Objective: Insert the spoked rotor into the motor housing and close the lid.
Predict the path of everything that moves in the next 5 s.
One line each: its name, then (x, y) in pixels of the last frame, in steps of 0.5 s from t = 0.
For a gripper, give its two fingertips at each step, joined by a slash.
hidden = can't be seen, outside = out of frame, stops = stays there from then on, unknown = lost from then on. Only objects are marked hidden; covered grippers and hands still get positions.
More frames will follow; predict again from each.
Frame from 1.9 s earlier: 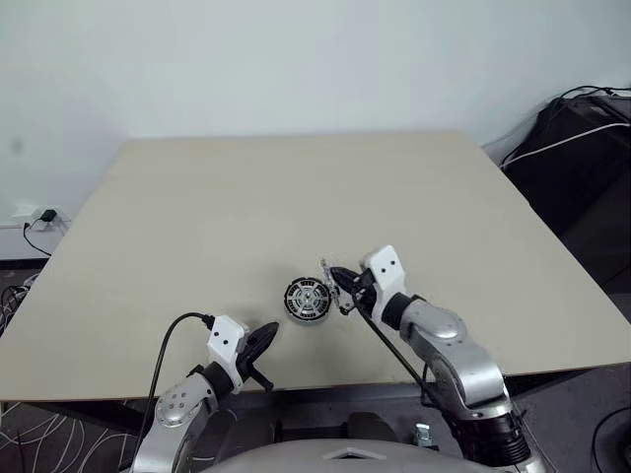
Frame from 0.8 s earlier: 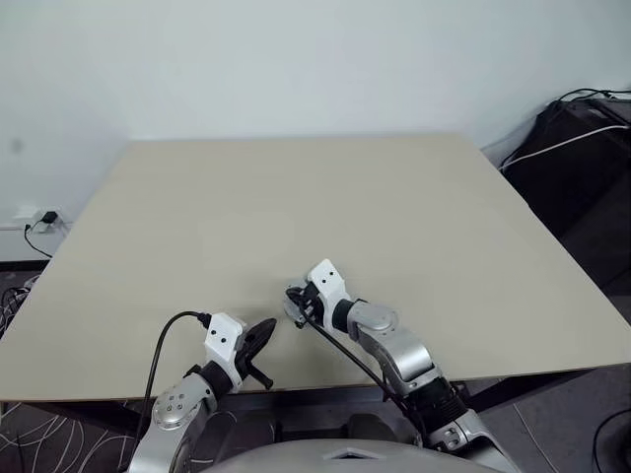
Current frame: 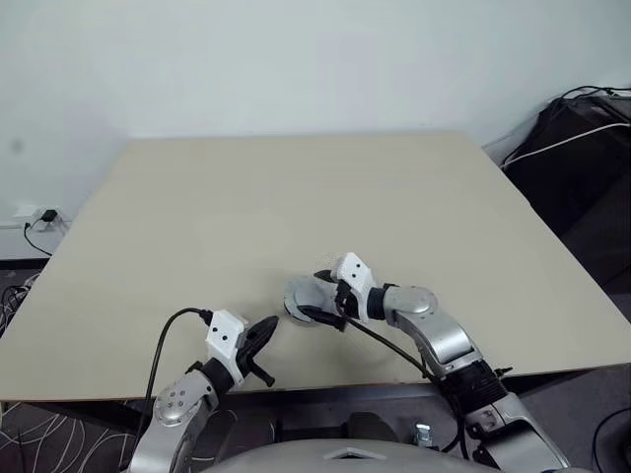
left gripper: (275, 316)/(278, 317) (275, 316)/(278, 317) (275, 316)/(278, 316) (275, 317)/(278, 317) (274, 318)/(277, 318) (273, 319)/(276, 320) (261, 299)/(265, 299) (275, 292)/(278, 291) (285, 293)/(289, 291) (290, 293)/(294, 291) (294, 294)/(298, 291)

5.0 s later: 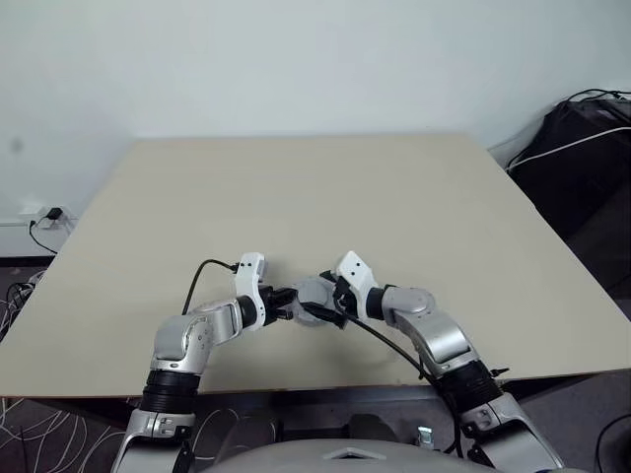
grey round lid: (314, 298) (315, 298) (316, 298) (315, 298) (313, 298) (312, 296) (310, 293) (307, 289) (308, 279) (308, 268) (299, 263)
motor housing with spoked rotor: (314, 302) (315, 302) (316, 302) (315, 302) (313, 302) (312, 300) (310, 298) (308, 294) (309, 284) (309, 273) (300, 268)
left gripper: (294, 294)/(298, 291) (295, 295)/(299, 292) (296, 296)/(300, 293) (295, 297)/(299, 294) (293, 297)/(297, 294) (291, 295)/(295, 292) (289, 295)/(293, 292) (286, 295)/(289, 292) (282, 296)/(285, 293) (278, 296)/(281, 294) (274, 294)/(274, 285)
right gripper: (301, 305)/(319, 275) (309, 300)/(322, 286) (318, 295)/(325, 296) (318, 296)/(325, 304) (317, 294)/(326, 310) (314, 290)/(326, 309) (313, 290)/(325, 307) (317, 293)/(325, 305) (320, 282)/(327, 295) (322, 271)/(329, 286) (315, 266)/(322, 281)

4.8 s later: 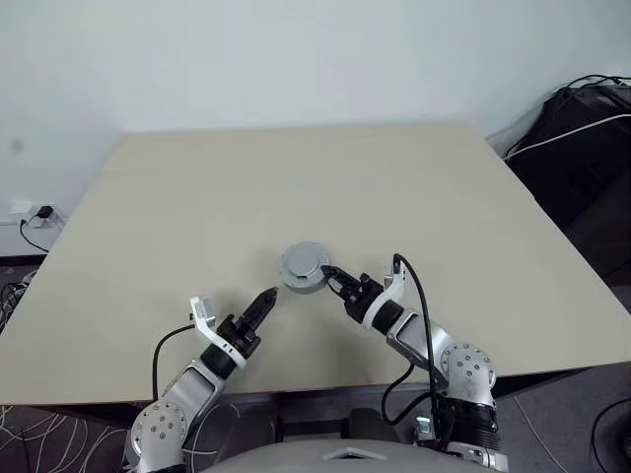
grey round lid: (305, 263) (291, 262) (279, 272) (273, 282) (271, 281) (263, 275) (243, 268) (225, 258) (222, 244) (229, 243) (229, 248)
motor housing with spoked rotor: (306, 269) (292, 268) (279, 278) (273, 287) (271, 286) (263, 280) (243, 272) (225, 262) (223, 248) (230, 247) (229, 252)
left gripper: (275, 291)/(277, 287) (274, 298)/(269, 283) (272, 301)/(266, 277) (272, 300)/(268, 274) (272, 298)/(270, 274) (264, 291)/(263, 270) (244, 282)/(243, 262) (227, 271)/(226, 253) (226, 257)/(224, 239) (233, 255)/(234, 234) (233, 265)/(238, 242)
right gripper: (320, 266)/(327, 281) (308, 265)/(315, 280) (297, 275)/(305, 290) (292, 282)/(301, 298) (290, 281)/(300, 298) (297, 282)/(313, 291) (311, 295)/(337, 284) (317, 314)/(343, 286) (317, 320)/(343, 288) stops

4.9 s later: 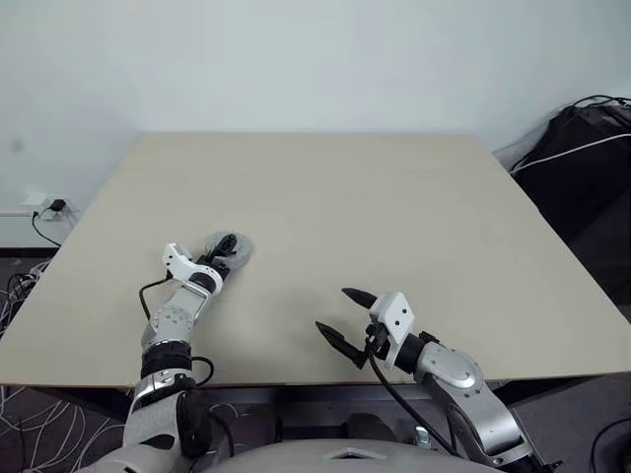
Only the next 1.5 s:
left gripper: (233, 261)/(235, 235) (232, 279)/(249, 271) (231, 297)/(264, 307) (218, 287)/(258, 298)
right gripper: (315, 321)/(341, 289) (317, 317)/(345, 288) (319, 312)/(349, 287) (348, 308)/(384, 288)

